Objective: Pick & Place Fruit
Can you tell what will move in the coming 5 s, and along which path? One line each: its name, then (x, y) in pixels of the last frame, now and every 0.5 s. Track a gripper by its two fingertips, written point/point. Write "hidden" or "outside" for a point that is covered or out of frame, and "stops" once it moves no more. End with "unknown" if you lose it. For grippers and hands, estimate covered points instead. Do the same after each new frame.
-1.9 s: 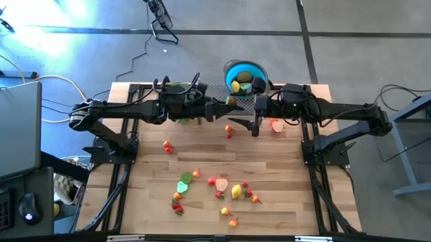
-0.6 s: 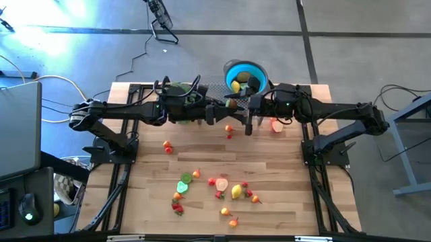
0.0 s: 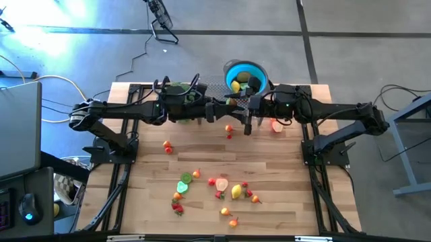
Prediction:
brown kiwi half: (231, 103) (231, 103) (231, 103) (231, 103) (232, 99) (240, 87) (248, 75) hidden hidden hidden hidden
robot's left gripper: (234, 103)/(236, 105) (234, 103)/(237, 108) (233, 100)/(236, 105) (233, 98)/(236, 104) (228, 87)/(235, 96) (224, 76)/(233, 86) stops
robot's right gripper: (223, 112)/(225, 99) (223, 111)/(225, 98) (223, 111)/(225, 98) (223, 111)/(225, 98) (227, 107)/(229, 94) (234, 91)/(239, 80) (240, 78)/(245, 70) (237, 81)/(243, 73) (238, 82)/(244, 75) (237, 83)/(244, 74) (242, 77)/(247, 69)

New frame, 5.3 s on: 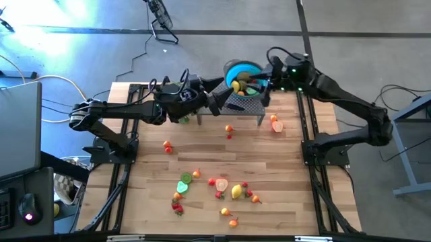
robot's left gripper: (224, 78)/(233, 88) (226, 93)/(233, 102) (219, 105)/(222, 111) (215, 105)/(215, 106) (206, 107)/(206, 108) stops
robot's right gripper: (247, 84)/(249, 77) (261, 91)/(262, 87) (265, 101)/(266, 97) (267, 111)/(267, 107) (273, 114)/(274, 110) (284, 112)/(287, 110) (283, 109)/(285, 108) (284, 120)/(284, 120) (281, 121)/(282, 121) (274, 124)/(286, 122) (271, 126)/(284, 124)

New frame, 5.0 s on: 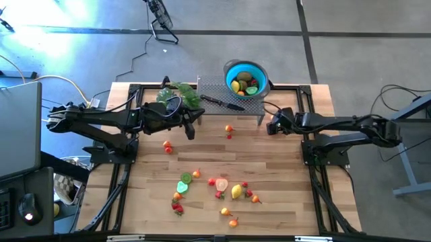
pink-red fruit half: hidden hidden hidden hidden hidden hidden hidden hidden (259, 115) (255, 96) (248, 83)
robot's right gripper: (271, 126)/(284, 124) (271, 124)/(284, 122) (269, 128)/(281, 125) (269, 128)/(280, 126) (270, 128)/(280, 126) (268, 130)/(277, 128) (263, 136)/(269, 134) (256, 130)/(257, 129) (258, 116)/(256, 113) (253, 97)/(256, 92) (242, 86)/(249, 80)

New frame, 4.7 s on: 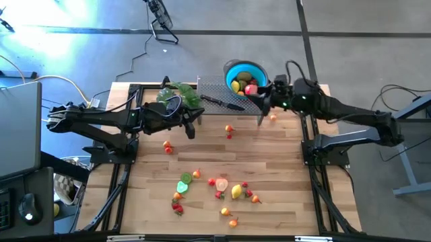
pink-red fruit half: (251, 91) (246, 78) (246, 78) (250, 76) (250, 78) (249, 81) (249, 89) stops
robot's right gripper: (246, 94)/(251, 88) (241, 82)/(248, 77) (241, 82)/(249, 77) (246, 79)/(255, 73) (246, 81)/(254, 73) (244, 86)/(252, 78) (244, 82)/(253, 73) (250, 73)/(260, 64) (264, 84)/(274, 78) (275, 106)/(284, 99) (278, 111)/(286, 109)

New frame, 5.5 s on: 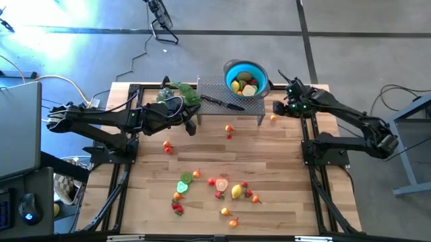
robot's right gripper: (276, 113)/(284, 115) (279, 107)/(287, 110) (276, 111)/(283, 114) (273, 114)/(280, 115) (268, 114)/(276, 114) (269, 112)/(277, 112) (270, 119)/(277, 116) stops

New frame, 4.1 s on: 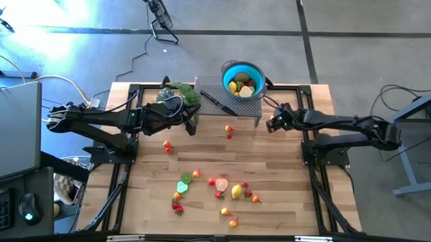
orange cherry: (273, 118) hidden hidden hidden hidden hidden hidden hidden (275, 108) (279, 101) (282, 91)
robot's right gripper: (272, 121)/(280, 119) (272, 120)/(280, 119) (269, 121)/(277, 120) (269, 120)/(277, 119) (271, 118)/(278, 118) (272, 119)/(276, 119) (269, 118)/(274, 118) (270, 111)/(274, 112) (272, 107)/(276, 107) (275, 100)/(278, 100) (277, 91)/(281, 91)

